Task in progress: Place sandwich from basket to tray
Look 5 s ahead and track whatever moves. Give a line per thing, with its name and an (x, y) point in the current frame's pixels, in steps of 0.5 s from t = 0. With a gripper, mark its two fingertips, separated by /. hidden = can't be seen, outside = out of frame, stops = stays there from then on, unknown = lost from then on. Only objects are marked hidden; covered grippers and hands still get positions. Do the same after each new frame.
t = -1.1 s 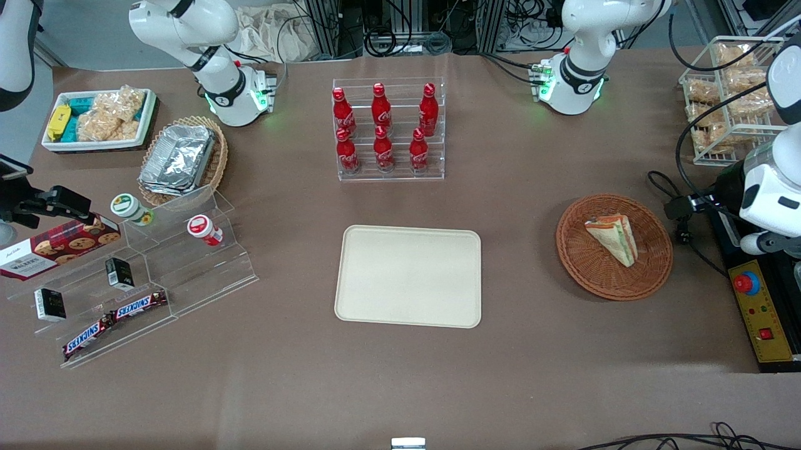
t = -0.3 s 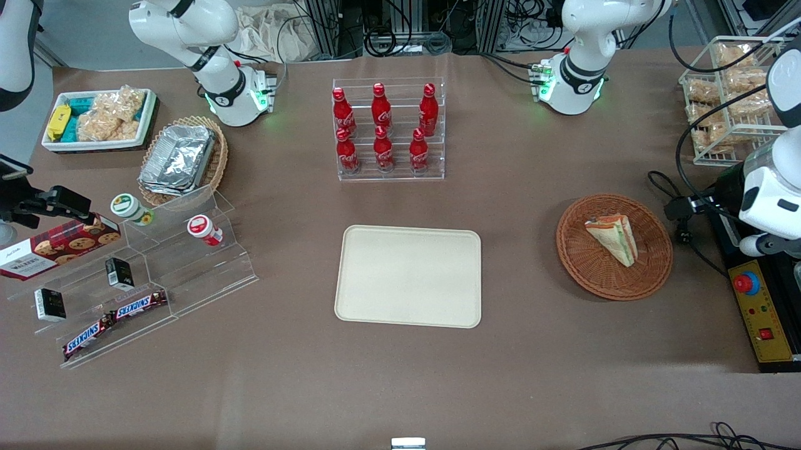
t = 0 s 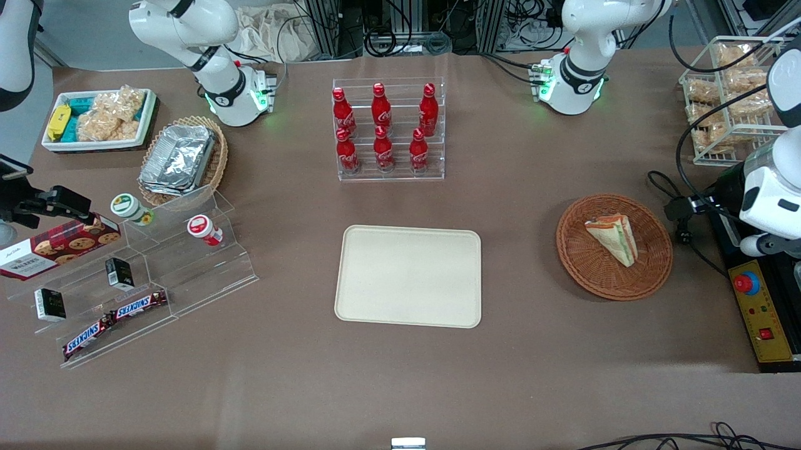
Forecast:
wrapped triangular sandwich: (615, 238) (615, 238) (615, 238) (615, 238) (615, 238) (615, 238) (615, 238) (627, 236) (642, 243) hidden hidden
gripper: (671, 222)/(715, 208) (668, 229)/(709, 209) (648, 248)/(679, 222) (630, 244)/(653, 218) (624, 242)/(643, 215) (610, 245)/(628, 220) (609, 244)/(623, 226) (619, 242)/(627, 235) (660, 237)/(667, 233) (571, 243)/(580, 242) (473, 270)/(480, 270)

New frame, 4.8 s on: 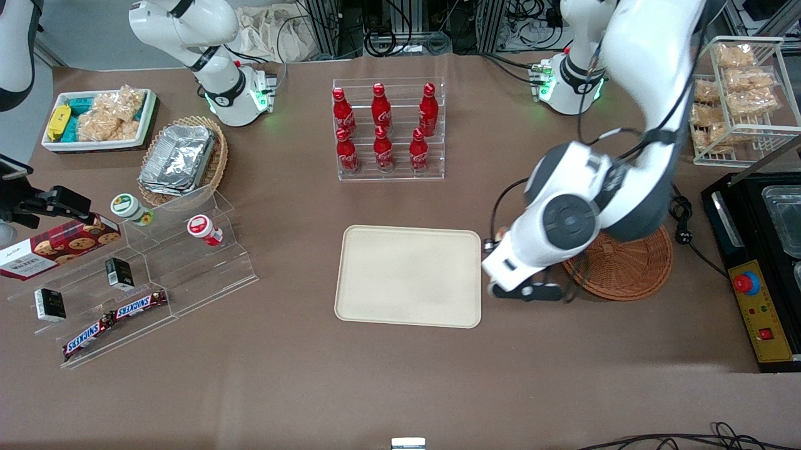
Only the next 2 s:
gripper: (501, 257)/(509, 257) (458, 279)/(465, 279) (446, 283)/(456, 283) (444, 274)/(479, 272) (489, 249)/(530, 244)

